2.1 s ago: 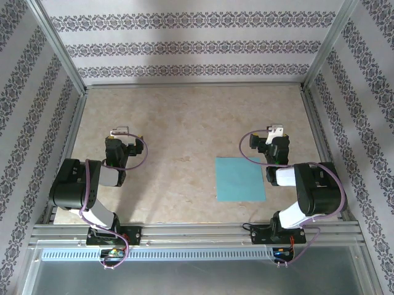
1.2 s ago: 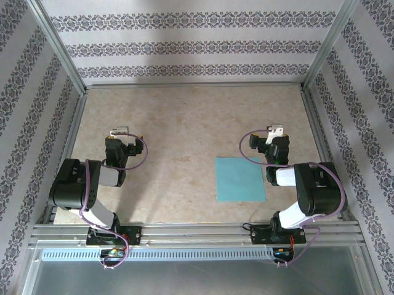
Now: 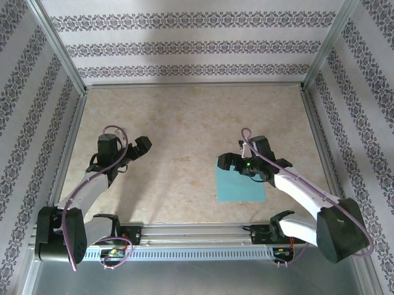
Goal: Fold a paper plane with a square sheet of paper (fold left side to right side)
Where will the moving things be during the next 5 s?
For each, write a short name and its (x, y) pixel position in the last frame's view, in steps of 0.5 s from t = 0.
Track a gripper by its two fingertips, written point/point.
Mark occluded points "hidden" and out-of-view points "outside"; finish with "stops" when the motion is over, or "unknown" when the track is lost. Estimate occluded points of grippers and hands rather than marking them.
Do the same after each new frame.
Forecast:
light blue square paper: (240, 179) (228, 172) (215, 165) (207, 159) (204, 158) (204, 158) (203, 158) (202, 158) (202, 157) (202, 150) (203, 140)
robot's left gripper: (135, 150)/(149, 141) (140, 155)/(153, 145) (140, 153)/(152, 144) (143, 154)/(155, 145) (176, 161)/(186, 155) (189, 166)/(198, 162) (189, 167)/(197, 163) (189, 167)/(197, 163) (188, 165)/(197, 160) (165, 145)/(174, 140) (174, 131)/(178, 134)
robot's right gripper: (219, 162)/(235, 167) (208, 175)/(225, 179) (190, 163)/(206, 168) (178, 153)/(194, 158) (202, 139)/(220, 142) (207, 145)/(225, 145) (204, 149)/(222, 148) (203, 156)/(215, 154) (203, 157)/(211, 156) (205, 143)/(210, 143) (205, 135)/(207, 134)

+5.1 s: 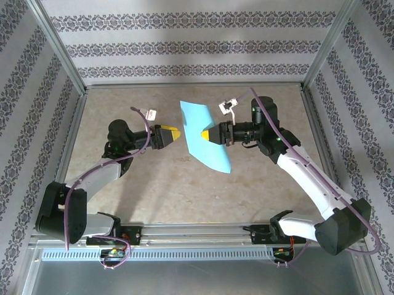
light blue square paper: (204, 137) (199, 136) (195, 146) (187, 165) (185, 166) (189, 166) (193, 166) stops
robot's left gripper: (178, 130)/(180, 133) (186, 131)/(186, 132) (182, 144)/(182, 144) (173, 163)/(173, 163) (171, 165)/(171, 165) (174, 160)/(182, 158) (186, 163)/(195, 161) (190, 163)/(191, 163) (190, 163)/(190, 163) (190, 163)/(190, 163) (182, 159)/(189, 158)
robot's right gripper: (202, 135)/(203, 134) (201, 132)/(204, 131) (213, 138)/(224, 140) (210, 156)/(213, 157) (205, 164)/(205, 164) (205, 164)/(205, 164) (204, 164)/(205, 165) (204, 163)/(205, 164) (200, 158)/(207, 161) (194, 161)/(197, 163) (200, 165)/(200, 165)

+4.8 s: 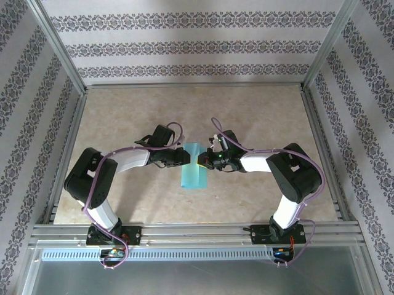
robot's left gripper: (188, 162)/(191, 162) (180, 161)/(188, 160) (184, 165)/(191, 165) stops
robot's right gripper: (196, 162)/(197, 162) (202, 165)/(202, 165) (202, 165)/(202, 166) (202, 163)/(207, 165) (208, 162)/(218, 166) stops

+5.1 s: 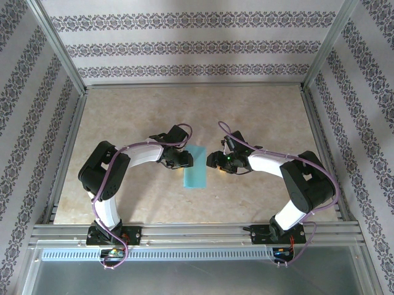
robot's left gripper: (184, 167)/(190, 166) (184, 167)/(190, 166) (184, 167)/(190, 166) (184, 167)/(190, 166) (183, 166)/(193, 165) (191, 163)/(194, 163) (189, 172)/(190, 172) (181, 171)/(182, 171) (191, 168)/(191, 168) (190, 171)/(190, 171) (190, 171)/(190, 171)
robot's right gripper: (208, 164)/(218, 168) (201, 164)/(204, 165) (201, 167)/(202, 167) (201, 169)/(202, 169) stops

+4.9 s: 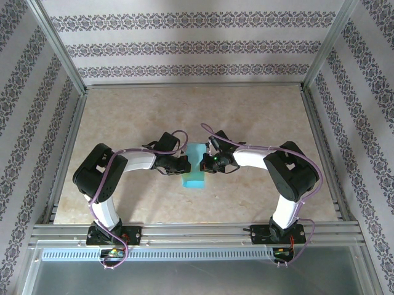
robot's left gripper: (190, 171)/(190, 171) (190, 171)/(190, 171) (190, 171)/(190, 171) (188, 175)/(188, 175) (183, 185)/(183, 185) (177, 194)/(178, 194) (189, 173)/(189, 173) (190, 175)/(190, 175) (193, 176)/(193, 176) (194, 176)/(195, 176) (194, 167)/(195, 167)
robot's right gripper: (201, 170)/(202, 170) (197, 160)/(197, 160) (194, 160)/(194, 160) (193, 161)/(193, 161) (192, 161)/(192, 162) (192, 160)/(192, 160) (192, 160)/(192, 160) (193, 157)/(197, 157) (201, 177)/(202, 177) (201, 184)/(201, 184) (201, 184)/(201, 184)

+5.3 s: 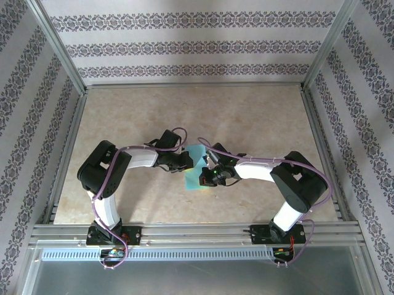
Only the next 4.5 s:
robot's left gripper: (192, 167)/(193, 167) (191, 164)/(191, 164) (189, 150)/(190, 149) (188, 145)/(189, 145) (183, 149)/(184, 149) (188, 169)/(189, 169) stops
robot's right gripper: (202, 184)/(202, 184) (202, 184)/(202, 184) (202, 184)/(202, 184) (202, 183)/(202, 183) (200, 184)/(200, 184) (200, 184)/(200, 184) (201, 177)/(205, 178) (208, 181)/(214, 184) (204, 182)/(210, 185) (204, 181)/(209, 184)

